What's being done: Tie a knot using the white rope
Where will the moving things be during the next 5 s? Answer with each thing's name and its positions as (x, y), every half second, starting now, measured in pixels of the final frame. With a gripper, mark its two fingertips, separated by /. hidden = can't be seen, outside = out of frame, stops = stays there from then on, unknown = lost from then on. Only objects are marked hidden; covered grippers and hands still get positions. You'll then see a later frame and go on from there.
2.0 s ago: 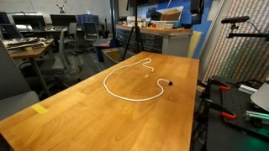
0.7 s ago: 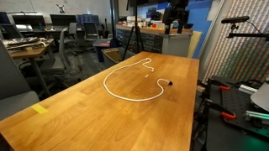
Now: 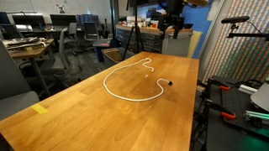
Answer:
gripper: (174, 39)/(162, 40) (154, 48)/(142, 48) (154, 57)/(143, 58) (159, 64)/(148, 66) (162, 53)/(153, 56) (164, 57)/(154, 59) (159, 66)/(148, 68) (154, 68)/(149, 69) (152, 68)/(152, 68) (151, 66)/(151, 66) (166, 79)/(166, 80)

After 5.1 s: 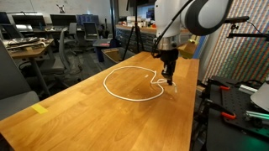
white rope: (140, 85) (141, 90) (140, 95) (139, 101) stops
gripper: (170, 82)/(169, 83) (177, 89)/(177, 89) (192, 84)/(193, 85) (158, 53)/(154, 55) (163, 48)/(156, 53) (172, 51)/(169, 60) (176, 62)/(175, 72) (177, 66)/(176, 76) (175, 73)/(174, 82) (171, 80)/(170, 83) (165, 77)/(163, 82)

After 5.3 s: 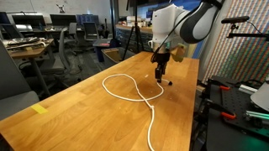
white rope: (139, 101) (139, 100) (137, 99) (134, 98) (129, 96) (124, 97) (119, 100) (119, 102) stops
gripper: (162, 74)/(159, 82) (163, 79)/(161, 82) (157, 77)/(157, 78) (145, 66)/(145, 67) (127, 55)/(127, 55) (103, 53)/(103, 53) (102, 45)/(101, 45) (105, 48)/(104, 48) (106, 43)/(99, 45) (116, 38)/(105, 41) (125, 42)/(117, 48)

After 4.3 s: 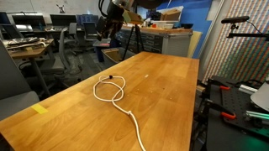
white rope: (119, 103) (119, 103) (119, 103) (119, 103) (119, 103) (119, 103) (120, 103) (123, 103) (130, 102) (137, 101) (138, 99)
gripper: (111, 38)/(100, 40) (120, 40)/(111, 44) (130, 42)/(123, 50) (133, 51)/(125, 58) (132, 65)/(123, 72) (128, 74)/(119, 79) (124, 77)/(119, 80) (125, 75)/(124, 75) (125, 69)/(124, 69) (122, 62)/(122, 61) (112, 59)/(112, 59)

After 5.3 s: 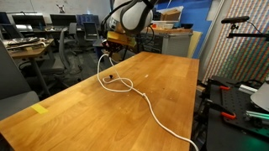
white rope: (136, 98) (137, 103) (136, 107) (135, 108) stops
gripper: (110, 57)/(109, 57) (111, 65)/(110, 65) (110, 81)/(110, 81) (116, 75)/(111, 81) (123, 67)/(118, 77) (136, 69)/(132, 80) (137, 74)/(132, 85) (117, 76)/(110, 84) (116, 76)/(109, 86) (107, 72)/(97, 80) (109, 73)/(99, 80)

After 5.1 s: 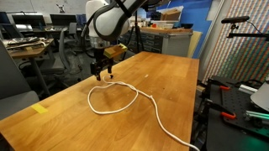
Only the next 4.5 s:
white rope: (134, 109) (134, 109) (132, 104) (129, 99) (131, 93) (141, 86) (151, 79) (156, 75) stops
gripper: (110, 73)/(100, 80) (112, 76)/(101, 82) (108, 82)/(103, 84) (96, 64)/(96, 65) (102, 35)/(102, 35) (119, 15)/(118, 15) (139, 6)/(138, 6) (140, 9)/(139, 9) (139, 29)/(137, 29) (136, 38)/(135, 39)

